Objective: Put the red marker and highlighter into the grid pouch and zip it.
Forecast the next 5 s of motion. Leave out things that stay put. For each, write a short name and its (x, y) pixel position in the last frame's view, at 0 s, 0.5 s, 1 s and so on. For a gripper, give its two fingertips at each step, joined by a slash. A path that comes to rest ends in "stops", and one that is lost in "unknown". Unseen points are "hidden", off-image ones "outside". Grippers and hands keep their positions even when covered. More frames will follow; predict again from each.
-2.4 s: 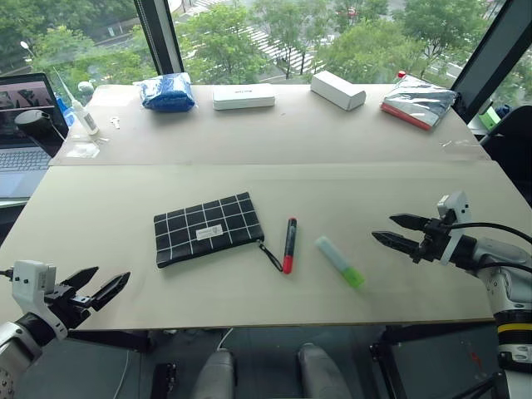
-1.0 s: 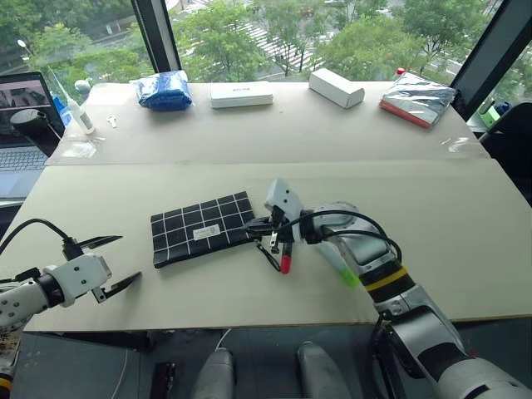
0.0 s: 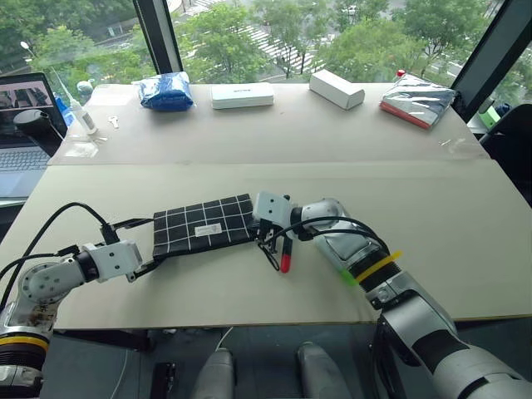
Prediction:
black grid zipper pouch: (205, 227) (205, 227) (211, 225) (199, 206) (196, 195) (201, 193) (205, 192) (207, 195) (212, 194) (211, 192) (214, 190)
left gripper: (155, 219)/(166, 258) (173, 238)/(177, 252) (184, 243)/(186, 248) (179, 230)/(180, 235) (181, 219)/(182, 224) (187, 218)/(189, 222) (192, 217)/(194, 221) (192, 218)/(194, 222) (196, 214)/(198, 218) stops
right gripper: (247, 229)/(250, 224) (247, 229)/(250, 224) (246, 230)/(250, 220) (255, 168)/(264, 157) (258, 173)/(270, 160) (249, 183)/(262, 168) (244, 189)/(253, 180) (228, 208)/(230, 204) (200, 225)/(203, 220) (226, 215)/(233, 198) (318, 237)/(331, 218)

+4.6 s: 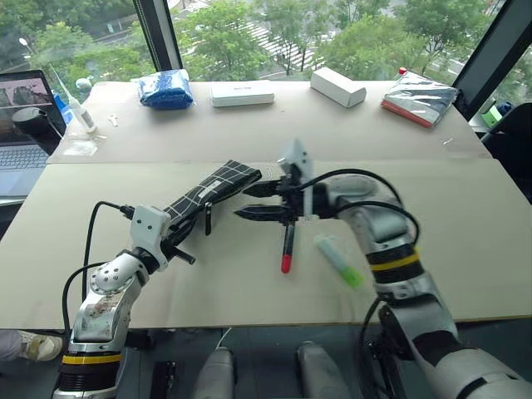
black grid zipper pouch: (211, 192) (214, 190) (216, 192) (214, 191) (214, 190) (216, 193) (220, 196) (221, 199) (218, 196) (215, 193) (213, 194)
green highlighter: (339, 262) (339, 262) (342, 263) (340, 255) (338, 244) (294, 189) (274, 196) (271, 197) (256, 197) (242, 198) (243, 187)
left gripper: (195, 215)/(197, 219) (199, 214)/(201, 218) (201, 217)/(203, 221) (199, 215)/(201, 219) (199, 213)/(200, 217) (200, 215)/(202, 219) (204, 220)/(206, 224) (207, 226)/(208, 231) (204, 224)/(206, 228) stops
right gripper: (234, 212)/(242, 191) (339, 244)/(353, 225) (333, 259)/(348, 244) (333, 258)/(345, 244) (332, 251)/(341, 239) (290, 196)/(296, 181) (271, 203)/(275, 188) (269, 204)/(273, 190) (254, 204)/(256, 190) (240, 204)/(239, 190) (245, 190)/(243, 178)

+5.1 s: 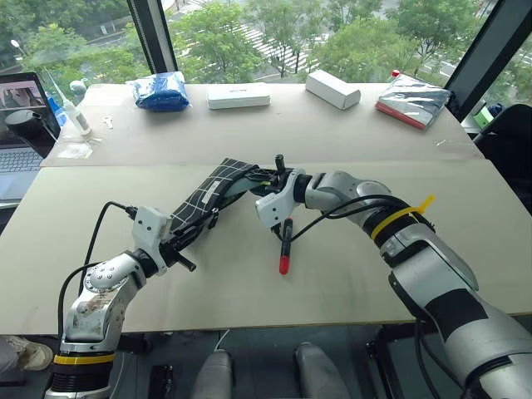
black grid zipper pouch: (213, 195) (217, 195) (215, 198) (212, 190) (212, 183) (226, 206) (224, 209) (224, 198) (221, 204) (223, 202) (226, 201)
green highlighter: (244, 185) (243, 195) (244, 195) (240, 186) (234, 179) (243, 210) hidden (230, 198) hidden hidden hidden
left gripper: (202, 221)/(204, 225) (205, 220)/(206, 224) (209, 223)/(211, 227) (213, 223)/(214, 227) (214, 224)/(216, 229) (213, 228)/(215, 232) (210, 224)/(212, 228) (207, 222)/(209, 226) (203, 226)/(204, 230) (206, 225)/(208, 229) (209, 221)/(210, 225)
right gripper: (247, 186)/(245, 175) (240, 201)/(241, 188) (236, 201)/(239, 189) (232, 191)/(235, 179) (228, 185)/(229, 173) (234, 217)/(233, 204) (228, 217)/(227, 204) (251, 204)/(257, 183) (279, 214)/(297, 202) (276, 241)/(298, 230) (283, 241)/(298, 232)

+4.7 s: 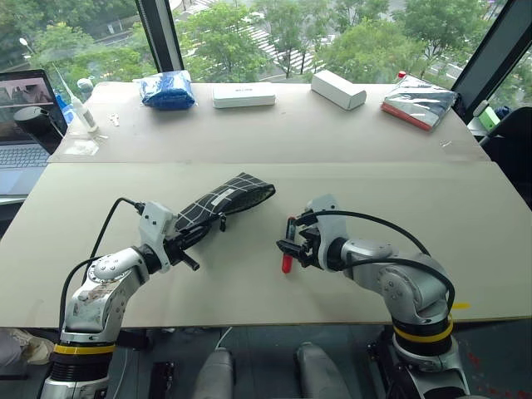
black grid zipper pouch: (225, 201) (227, 200) (224, 203) (225, 204) (227, 203) (229, 201) (228, 199) (227, 197) (233, 204) (239, 209) (241, 206)
red and black marker: (288, 245) (299, 243) (316, 192) (287, 199) (271, 201) (263, 196) (248, 204) (240, 209) hidden hidden hidden
left gripper: (209, 224)/(210, 228) (209, 219)/(210, 223) (209, 224)/(210, 228) (210, 227)/(212, 231) (211, 226)/(213, 230) (213, 224)/(214, 228) (213, 223)/(214, 227) (211, 223)/(213, 227) (216, 225)/(218, 229) (220, 226)/(222, 230) (221, 225)/(222, 229)
right gripper: (276, 243)/(298, 232) (287, 239)/(298, 231) (305, 191)/(312, 184) (281, 203)/(282, 193) (267, 205)/(266, 195) (258, 200)/(257, 191) (242, 207)/(240, 200) (233, 213)/(231, 206) (232, 218)/(230, 211) (238, 226)/(237, 213) (250, 236)/(251, 217)

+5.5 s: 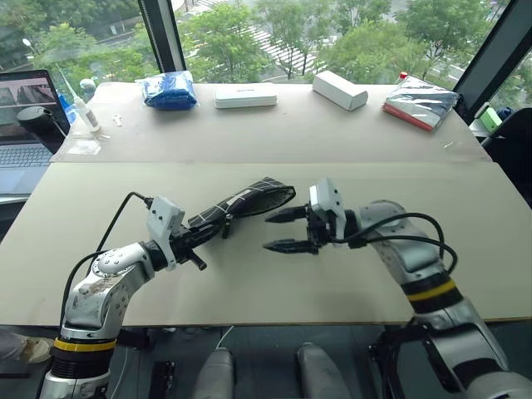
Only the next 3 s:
black grid zipper pouch: (244, 204) (242, 203) (241, 202) (243, 203) (248, 206) (254, 209) (271, 220)
left gripper: (221, 224)/(223, 228) (220, 224)/(222, 228) (221, 222)/(223, 226) (223, 223)/(225, 227) (225, 225)/(226, 229) (226, 228)/(228, 232) (235, 233)/(237, 237)
right gripper: (263, 246)/(265, 220) (233, 249)/(243, 229) (224, 235)/(231, 226) (246, 225)/(249, 220) (288, 231)/(292, 222) (333, 242)/(341, 226) (362, 240)/(372, 222)

